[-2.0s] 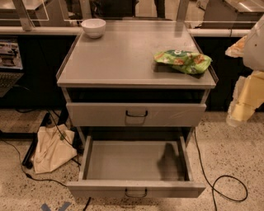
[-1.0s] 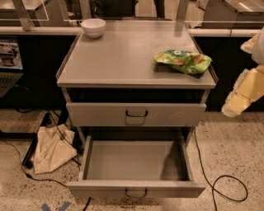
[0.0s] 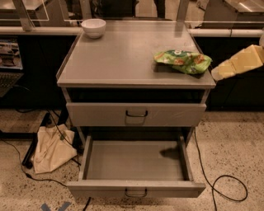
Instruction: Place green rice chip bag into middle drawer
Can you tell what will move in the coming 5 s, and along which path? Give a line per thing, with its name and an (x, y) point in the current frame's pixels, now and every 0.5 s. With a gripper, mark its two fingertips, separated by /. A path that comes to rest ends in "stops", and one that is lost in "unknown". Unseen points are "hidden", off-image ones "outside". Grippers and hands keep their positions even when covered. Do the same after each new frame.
robot gripper: (214, 75)/(262, 42) (206, 70)/(255, 41) (198, 66)/(246, 40) (186, 59)/(233, 37) (172, 57)/(213, 37) (162, 61)/(198, 39) (160, 66)/(188, 44) (163, 65)/(186, 45) (172, 60)/(183, 51) (174, 58)/(182, 52) (178, 56)/(181, 52)

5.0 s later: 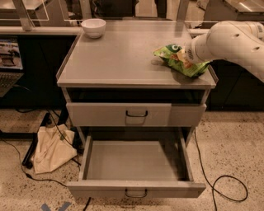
green rice chip bag: (183, 61) (180, 59) (183, 58) (189, 62) (198, 74) (198, 77) (194, 96) (189, 109) (186, 121) (186, 130) (185, 131)
robot gripper: (178, 56)/(181, 52) (177, 53)/(181, 50) (183, 52)/(187, 47) (192, 55)/(196, 49) (203, 67)/(207, 61) (203, 70)/(207, 63) (199, 90)/(203, 84) (196, 107)/(200, 102) (193, 120)/(197, 116) (192, 128)/(196, 125) (191, 131)/(195, 127)

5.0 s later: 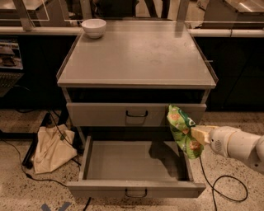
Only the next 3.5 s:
green rice chip bag: (185, 131) (184, 142) (183, 152) (180, 156) (172, 151) (170, 149) stops
robot gripper: (191, 131)/(195, 127) (190, 143)/(193, 140) (188, 152)/(191, 149) (184, 155)/(187, 152) (174, 149)/(177, 146) (171, 146)/(174, 143) (169, 145)/(172, 143) (168, 146)/(172, 142)

